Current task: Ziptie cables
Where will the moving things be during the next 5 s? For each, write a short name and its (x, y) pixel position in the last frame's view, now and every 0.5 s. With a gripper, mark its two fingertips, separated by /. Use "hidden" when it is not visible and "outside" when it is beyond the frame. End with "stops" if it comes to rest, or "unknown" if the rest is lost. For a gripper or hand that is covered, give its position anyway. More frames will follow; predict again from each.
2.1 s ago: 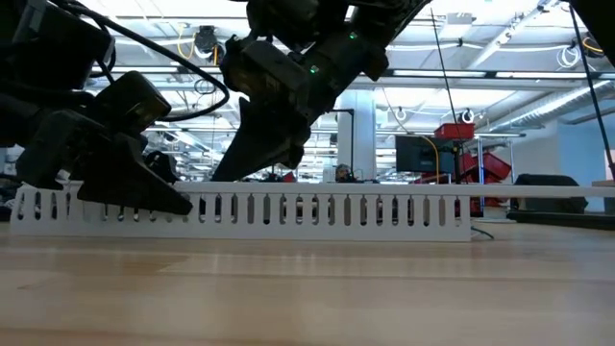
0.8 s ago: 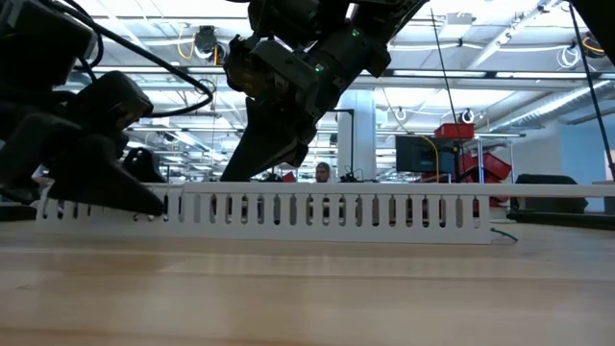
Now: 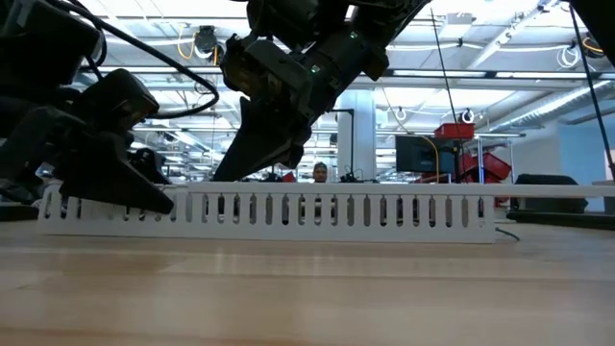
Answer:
gray slotted cable duct: (266, 212) (269, 212) (267, 212) (261, 212) (257, 212) (257, 212) (251, 211) (245, 211) stops
long gray duct cover: (417, 189) (418, 189) (415, 188) (403, 189) (393, 189) (391, 189) (384, 189) (374, 189) (367, 189) stops
bundle of thin wires: (274, 217) (277, 217) (275, 217) (269, 217) (264, 217) (264, 217) (259, 216) (252, 216) (246, 216) stops
robot's left gripper: (187, 215)/(169, 216) (197, 202)/(153, 192) (207, 218)/(178, 219) (193, 234)/(175, 240) (192, 236)/(176, 242) (198, 229)/(176, 234) (184, 246)/(167, 253) (178, 247)/(162, 253) (189, 217)/(159, 217) (152, 192)/(119, 191) (160, 217)/(131, 225)
robot's right gripper: (224, 212)/(224, 212) (229, 215)/(229, 215) (229, 215)/(229, 215) (228, 214)/(228, 214) (200, 209)/(200, 209) (206, 144)/(206, 144) (237, 196)/(237, 196) (210, 193)/(210, 193) (218, 208)/(218, 208) stops

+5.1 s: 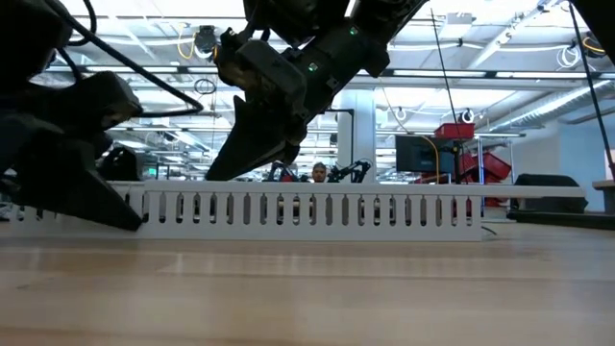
gray slotted cable duct: (244, 211) (240, 211) (238, 211) (240, 211) (242, 211) (247, 211) (256, 212) (266, 212) stops
long gray duct cover: (365, 188) (360, 189) (356, 189) (354, 188) (338, 188) (334, 188) (345, 188) (354, 188) (357, 188) (354, 188) (344, 188)
bundle of thin wires: (247, 216) (243, 216) (240, 216) (242, 215) (244, 216) (248, 216) (261, 217) (269, 217) stops
robot's left gripper: (164, 219)/(135, 228) (164, 217)/(141, 225) (160, 234)/(140, 242) (159, 235)/(141, 243) (165, 234)/(148, 242) (156, 201)/(126, 202) (132, 213)/(102, 216) (141, 232)/(120, 239) (149, 225)/(130, 229) (152, 223)/(137, 224) (151, 225)/(135, 227)
robot's right gripper: (219, 210)/(219, 210) (224, 212)/(224, 212) (212, 196)/(212, 196) (224, 168)/(224, 168) (182, 208)/(182, 208) (185, 212)/(185, 212) (188, 214)/(188, 214) (193, 218)/(193, 218) (187, 212)/(187, 212) (193, 169)/(194, 169) (208, 172)/(208, 172)

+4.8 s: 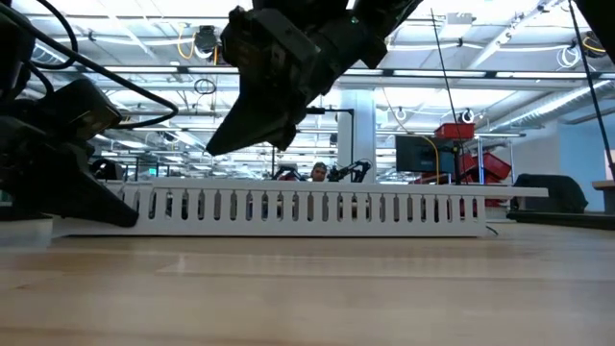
gray slotted cable duct: (269, 210) (270, 210) (272, 210) (282, 210) stops
long gray duct cover: (350, 187) (335, 188) (325, 189) (334, 189) (338, 187) (338, 187) (338, 187) (338, 187) (338, 187) (332, 188) (324, 188)
bundle of thin wires: (269, 214) (270, 215) (272, 215) (281, 215) stops
robot's left gripper: (152, 224)/(136, 226) (149, 228)/(132, 231) (152, 225)/(136, 228) (167, 216)/(148, 220) (167, 212)/(137, 216) (141, 202)/(108, 203) (147, 212)/(120, 218) (144, 222)/(123, 232) (147, 216)/(131, 224) (146, 225)/(133, 235) (145, 231)/(131, 242)
robot's right gripper: (208, 149)/(208, 149) (186, 189)/(186, 189) (161, 194)/(161, 194) (159, 173)/(159, 173) (185, 131)/(185, 131) (186, 132)/(186, 132) (186, 131)/(186, 131) (186, 131)/(186, 131) (185, 129)/(185, 129) (193, 160)/(193, 160) (179, 187)/(179, 187)

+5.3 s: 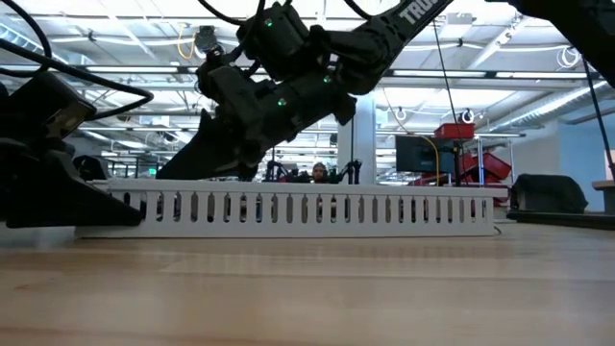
gray slotted cable duct: (283, 210) (272, 210) (272, 210) (273, 210) (274, 210) (274, 210) (280, 210) (287, 210) (295, 210) (301, 210) (306, 210)
long gray duct cover: (307, 188) (291, 188) (292, 188) (294, 188) (296, 188) (295, 188) (298, 188) (302, 188) (306, 188) stops
bundle of thin wires: (281, 215) (268, 215) (268, 215) (269, 215) (271, 215) (270, 214) (276, 215) (284, 215) (291, 215) (297, 215) (302, 215)
robot's left gripper: (148, 232)/(134, 243) (148, 245)/(134, 258) (134, 227)/(110, 240) (122, 216)/(102, 225) (121, 217)/(106, 222) (120, 219)/(105, 225) (121, 221)/(106, 227) (121, 223)/(105, 230) (137, 231)/(124, 239) (144, 233)/(132, 241) (151, 230)/(140, 239)
robot's right gripper: (160, 192)/(160, 192) (146, 196)/(146, 196) (155, 202)/(155, 202) (161, 205)/(161, 205) (157, 171)/(157, 171) (156, 166)/(156, 166) (141, 179)/(141, 179) (187, 129)/(187, 129) (195, 190)/(195, 190) (188, 187)/(188, 187) (185, 185)/(185, 185)

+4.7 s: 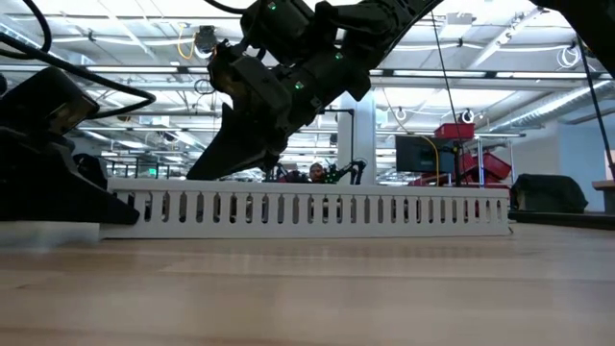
gray slotted cable duct: (304, 210) (307, 210) (311, 210) (317, 210) stops
long gray duct cover: (307, 188) (310, 188) (314, 188) (320, 188) stops
bundle of thin wires: (300, 215) (303, 215) (306, 215) (312, 215) stops
robot's left gripper: (146, 232)/(134, 241) (151, 230)/(140, 239) (156, 229)/(147, 237) (158, 221)/(142, 231) (160, 140)/(137, 125) (166, 37)/(142, 1) (183, 48)/(157, 16) (167, 75)/(145, 49) (155, 75)/(133, 49) (149, 86)/(129, 66) (147, 89)/(132, 47)
robot's right gripper: (188, 187)/(188, 187) (185, 184)/(185, 184) (184, 184)/(184, 184) (184, 144)/(184, 146) outside/(273, 8) outside (489, 10)/(489, 10) (467, 45)/(467, 45) (465, 48)/(465, 48) (494, 40)/(494, 40) (496, 26)/(496, 26)

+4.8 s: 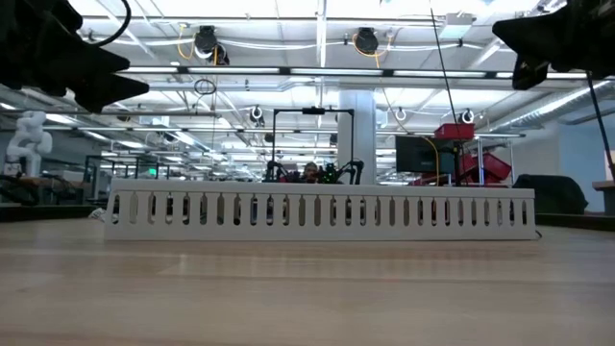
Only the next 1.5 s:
robot's left gripper: (147, 87)/(127, 66) (145, 92)/(133, 44) stops

